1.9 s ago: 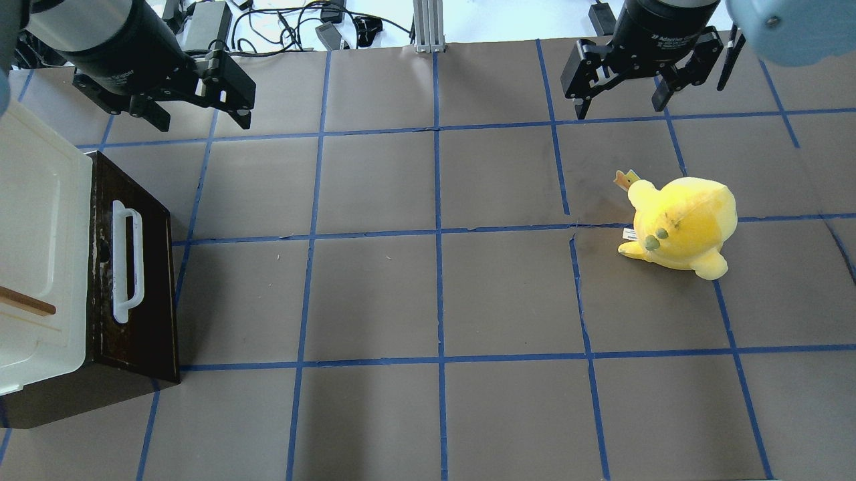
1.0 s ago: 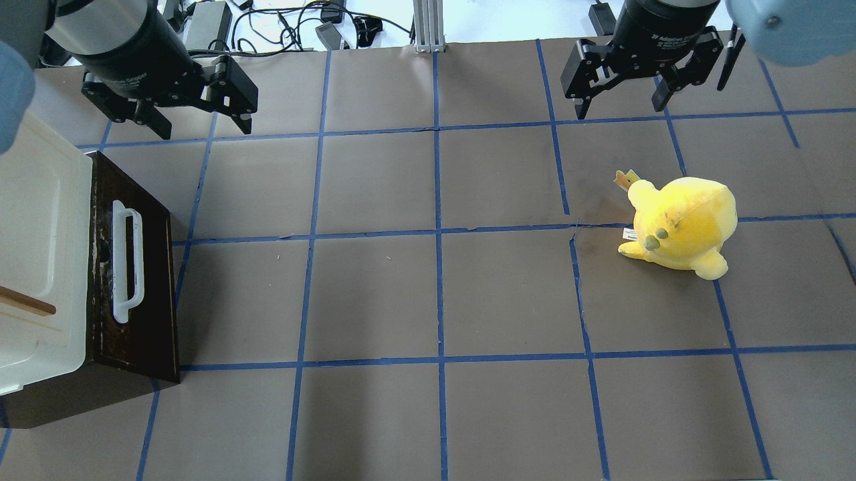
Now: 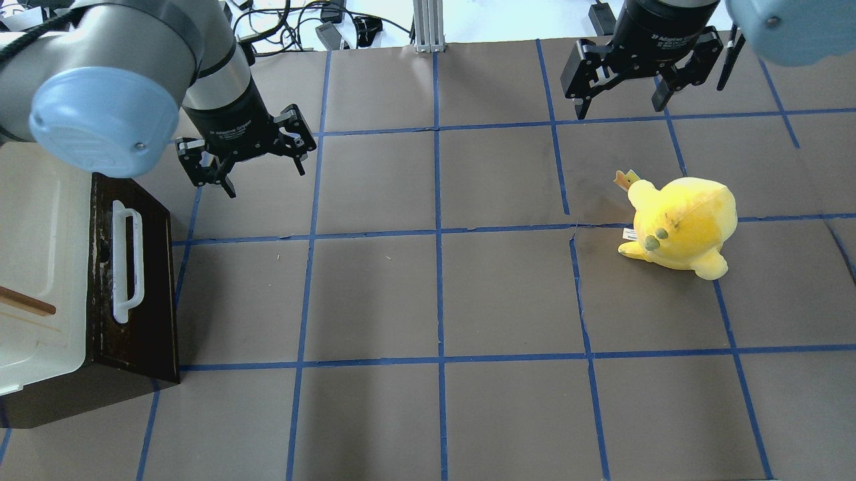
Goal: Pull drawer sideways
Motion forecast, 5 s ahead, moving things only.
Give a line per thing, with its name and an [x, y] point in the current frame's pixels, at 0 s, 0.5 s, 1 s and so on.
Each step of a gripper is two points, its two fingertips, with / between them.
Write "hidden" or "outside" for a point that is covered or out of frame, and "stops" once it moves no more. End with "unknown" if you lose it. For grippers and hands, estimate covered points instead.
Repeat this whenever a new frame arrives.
robot's left gripper: [235, 207]/[296, 191] [184, 223]/[244, 227] [146, 212]/[199, 234] [145, 222]/[192, 249] [132, 226]/[177, 255] [121, 220]/[164, 252] [115, 219]/[156, 252] [113, 223]/[151, 254] [114, 227]/[147, 253] [117, 230]/[142, 251] [117, 230]/[141, 250]

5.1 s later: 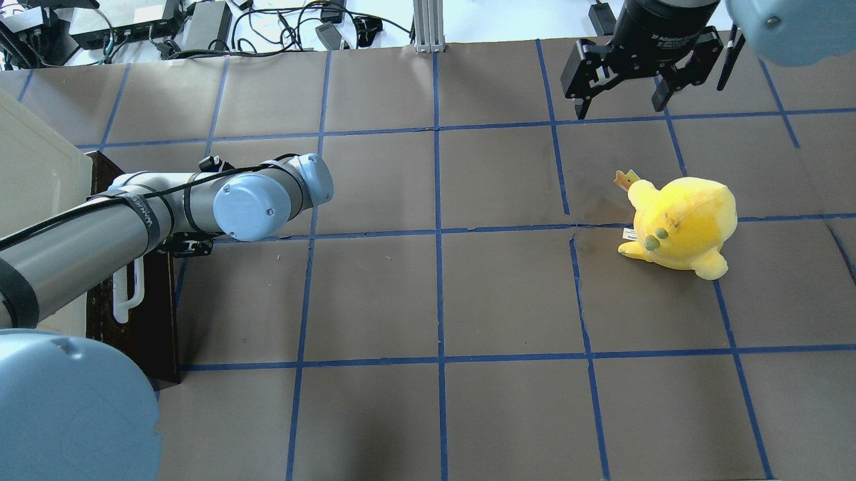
robot's left gripper: [117, 231]/[141, 249] [118, 233]/[138, 248] [120, 235]/[137, 248] [121, 236]/[136, 247] [123, 237]/[134, 245] [125, 236]/[136, 244] [129, 237]/[140, 245] [139, 237]/[149, 245] [147, 235]/[158, 243] [158, 231]/[169, 239] [169, 223]/[181, 230]

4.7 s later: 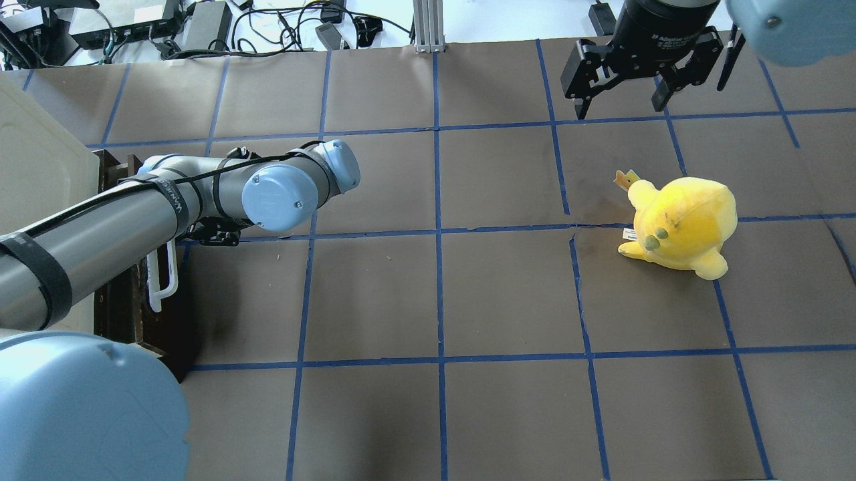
robot's left gripper: [163, 228]/[173, 236] [172, 223]/[183, 230] [182, 217]/[193, 225] [193, 214]/[204, 222] [198, 214]/[208, 222] [196, 212]/[210, 223] [202, 194]/[239, 222] [245, 190]/[293, 208] [224, 164]/[284, 174] [219, 164]/[284, 169] [187, 158]/[251, 158]

